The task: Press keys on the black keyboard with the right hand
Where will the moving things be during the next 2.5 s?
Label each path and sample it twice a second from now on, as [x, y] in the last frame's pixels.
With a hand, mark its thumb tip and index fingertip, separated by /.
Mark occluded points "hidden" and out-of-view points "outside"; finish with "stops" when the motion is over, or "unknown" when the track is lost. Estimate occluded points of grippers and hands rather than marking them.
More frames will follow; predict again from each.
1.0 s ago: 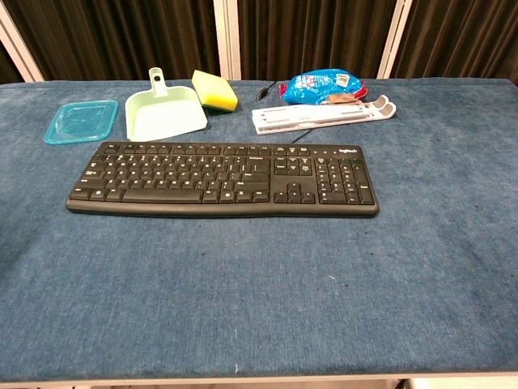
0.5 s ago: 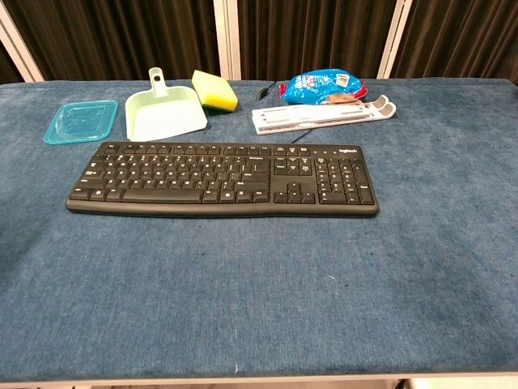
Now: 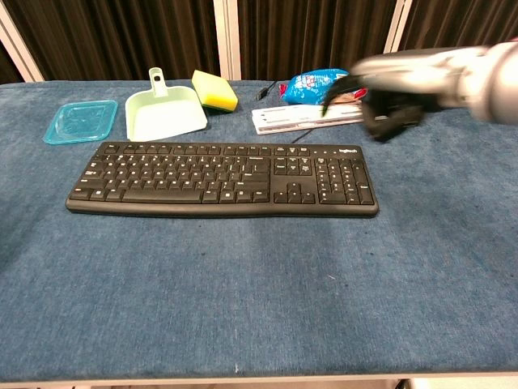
black five-fingered robot hand: [365, 109]/[323, 115] [259, 142]/[237, 155] [240, 157]/[223, 170] [235, 163]/[218, 175] [272, 136]/[249, 129] [393, 98]/[360, 32]

